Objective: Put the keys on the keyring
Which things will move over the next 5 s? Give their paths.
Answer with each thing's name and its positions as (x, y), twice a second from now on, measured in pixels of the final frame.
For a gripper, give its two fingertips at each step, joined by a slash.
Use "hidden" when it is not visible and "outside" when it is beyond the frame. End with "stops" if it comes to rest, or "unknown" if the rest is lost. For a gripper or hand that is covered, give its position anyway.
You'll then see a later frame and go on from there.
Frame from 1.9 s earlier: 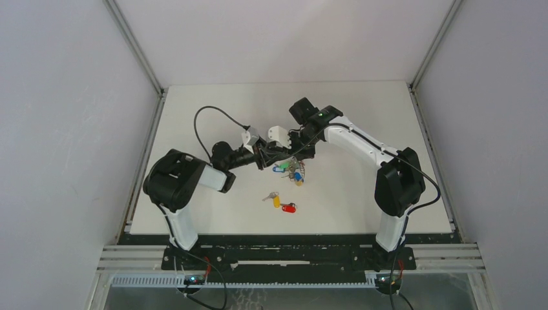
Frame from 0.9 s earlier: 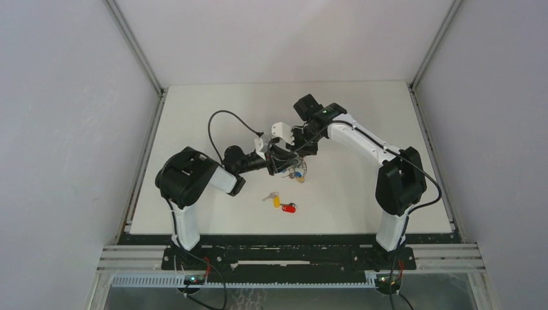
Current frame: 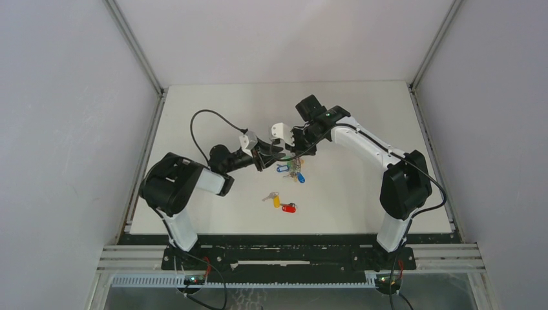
robot's left gripper: (284, 149)/(285, 153) (290, 155)/(291, 158) (292, 158)/(292, 159) (293, 160)/(293, 160) (292, 159)/(292, 159) (292, 159)/(292, 159) (292, 158)/(292, 158) (292, 158)/(292, 158) (292, 155)/(293, 159) (291, 156)/(292, 158) (292, 160)/(292, 162)

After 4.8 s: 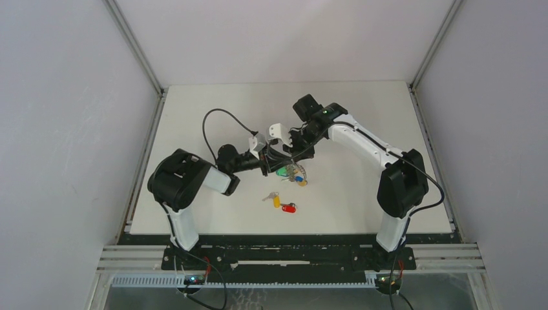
robot's right gripper: (294, 161)/(294, 160) (294, 161)/(294, 161) (304, 154)/(304, 150) (297, 157)/(297, 153) (296, 157)/(296, 157) (298, 157)/(298, 157) (298, 158)/(298, 157) (298, 153)/(298, 149) (294, 155)/(293, 151) (292, 158)/(292, 157) (293, 158)/(293, 157)

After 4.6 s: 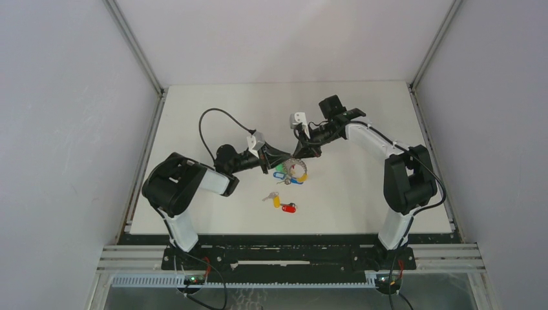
robot's left gripper: (292, 155)/(292, 155) (291, 154)/(292, 157) (290, 156)/(291, 158) (291, 158)/(291, 159) (282, 149)/(283, 152) (287, 148)/(289, 152) (286, 155)/(288, 158) (280, 157)/(283, 159) (279, 147)/(282, 150) (286, 151)/(289, 154) (286, 157)/(290, 161)

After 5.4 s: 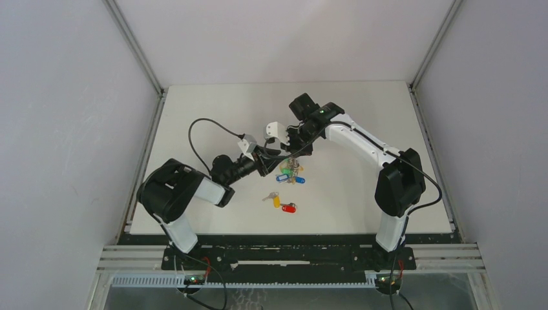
robot's left gripper: (281, 151)/(285, 156) (285, 151)/(288, 155) (288, 154)/(291, 159) (289, 156)/(291, 161) (286, 153)/(288, 158) (288, 153)/(289, 156) (291, 157)/(291, 158) stops

